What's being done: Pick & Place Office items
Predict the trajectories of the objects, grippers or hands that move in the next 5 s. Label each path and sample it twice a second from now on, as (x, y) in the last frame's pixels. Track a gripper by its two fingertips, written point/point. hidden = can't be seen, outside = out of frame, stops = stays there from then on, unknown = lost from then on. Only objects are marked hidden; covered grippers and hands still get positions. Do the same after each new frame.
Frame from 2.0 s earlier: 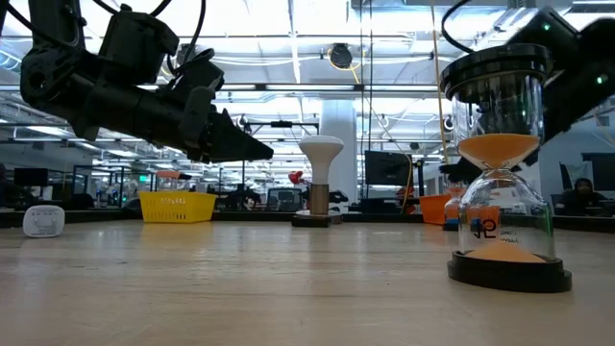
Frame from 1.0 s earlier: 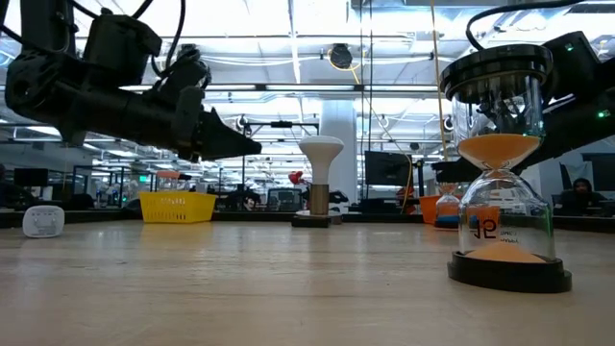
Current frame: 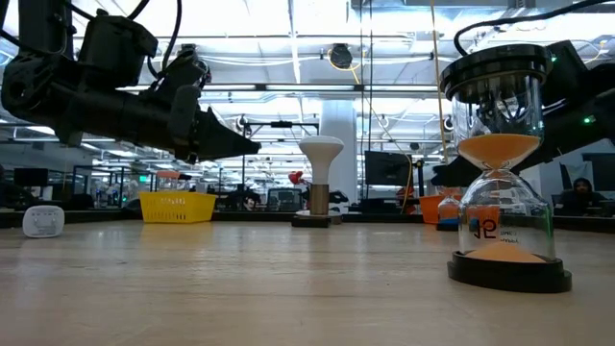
small hourglass with blue sand: (452, 197) (436, 176) (329, 155) (259, 180) (255, 191) stops
robot's left gripper: (258, 147)/(259, 147) (249, 141)/(249, 141) (222, 137)/(222, 137) (222, 138)/(222, 138) (221, 140)/(221, 140) (222, 137)/(222, 137) (224, 112)/(225, 109) (244, 126)/(253, 115) (255, 141)/(277, 131) (256, 160)/(279, 156) (258, 180)/(274, 183)
robot's right gripper: (431, 182)/(441, 184) (417, 158)/(423, 162) (305, 132)/(311, 139) (239, 160)/(247, 164) (234, 162)/(244, 167) (239, 116)/(252, 128) (344, 105)/(346, 108) (397, 124)/(397, 124) stops

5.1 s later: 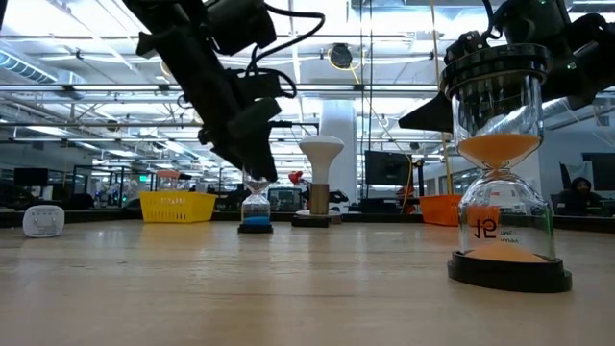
small hourglass with blue sand: (256, 194) (227, 145) (203, 147) (193, 173) (193, 182) (193, 183) (192, 184) (191, 184) (190, 191) stops
robot's left gripper: (262, 178)/(276, 180) (239, 126)/(253, 124) (201, 144)/(216, 146) (191, 163)/(207, 163) (192, 176)/(207, 177) (189, 165)/(204, 166) (187, 173)/(202, 174) (189, 173)/(205, 174) (190, 173)/(207, 174) (190, 173)/(211, 174) (192, 158)/(209, 158)

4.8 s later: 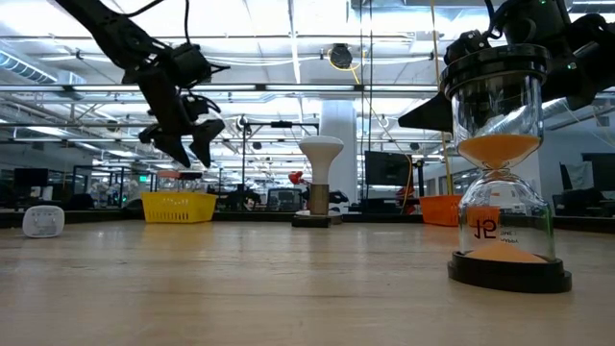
black rectangular eraser: (310, 221) (310, 221) (310, 221) (310, 220) (310, 219) (311, 219) (303, 209) (297, 218) (296, 221) (285, 220) (270, 218)
robot's left gripper: (192, 166)/(210, 166) (215, 136)/(221, 135) (240, 147)/(241, 146) (285, 182)/(288, 182) (301, 206)/(309, 211) (298, 217)/(300, 223) (299, 217)/(300, 222) (290, 195)/(310, 196) (284, 208)/(314, 206) (278, 222)/(309, 227) (279, 209)/(293, 216)
robot's right gripper: (397, 120)/(397, 120) (397, 120)/(397, 120) (396, 124)/(396, 124) (392, 130)/(392, 130) stops

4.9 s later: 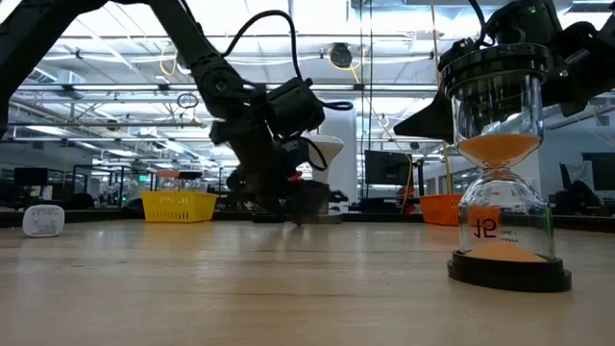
black rectangular eraser: (270, 218) (268, 218) (268, 218) (270, 218) (274, 212) (307, 188) (382, 207) (393, 215) (405, 223) (414, 230) (408, 223)
robot's left gripper: (283, 218)/(302, 225) (264, 208)/(274, 211) (256, 209)/(269, 213) (260, 220)/(267, 224) (255, 219)/(258, 222) (289, 183)/(291, 185) (377, 218)/(384, 220) (377, 211)/(389, 217) (348, 202)/(350, 202) (344, 201)/(346, 201) (341, 197)/(342, 200)
robot's right gripper: (392, 130)/(392, 130) (392, 129)/(392, 129) (393, 130)/(393, 130) (393, 129)/(393, 129) (393, 130)/(393, 130) (395, 134)/(395, 134) (418, 144)/(418, 144) (438, 153)/(438, 153) (429, 168)/(426, 172) (437, 227)/(428, 221) (422, 227)/(418, 227)

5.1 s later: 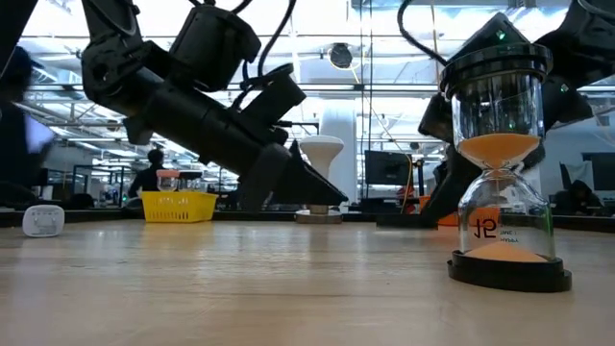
black rectangular eraser: (406, 221) (389, 161) (390, 162) (391, 164) (392, 165) (395, 158) (403, 147) (411, 139) hidden hidden hidden
robot's left gripper: (339, 193)/(341, 199) (370, 139)/(372, 165) (378, 140)/(379, 147) (382, 153)/(386, 148) (380, 159)/(385, 150) (383, 150)/(388, 140) (385, 146)/(389, 135) (367, 131)/(375, 98) (357, 127)/(363, 111) (356, 129)/(361, 118) (355, 133)/(359, 123)
robot's right gripper: (421, 221)/(416, 224) (407, 150)/(399, 170) (415, 125)/(402, 149) (409, 130)/(401, 148) (408, 136)/(401, 127) (382, 165)/(378, 142) (383, 159)/(381, 147) (444, 132)/(435, 129) outside outside outside

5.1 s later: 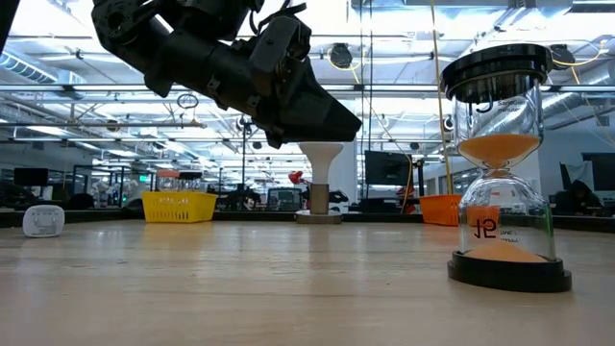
small bottle with purple label: hidden hidden hidden hidden hidden hidden (156, 157) (293, 126) (337, 132) (342, 136) (345, 138)
robot's left gripper: (355, 133)/(359, 124) (342, 128)/(344, 125) (233, 120)/(233, 119) (76, 189)/(52, 186) (73, 199)/(5, 216) (43, 227)/outside (163, 177)/(147, 175) (298, 148)/(289, 136) (339, 152)/(330, 138) (340, 154)/(332, 140) (331, 152)/(315, 126)
robot's right gripper: outside outside (508, 119)/(508, 119) (476, 118)/(475, 118) (475, 117)/(475, 117) (475, 117)/(475, 117) (473, 117)/(473, 117) (404, 115)/(390, 113) (357, 114)/(335, 101) (337, 139)/(320, 129) (359, 131)/(346, 126)

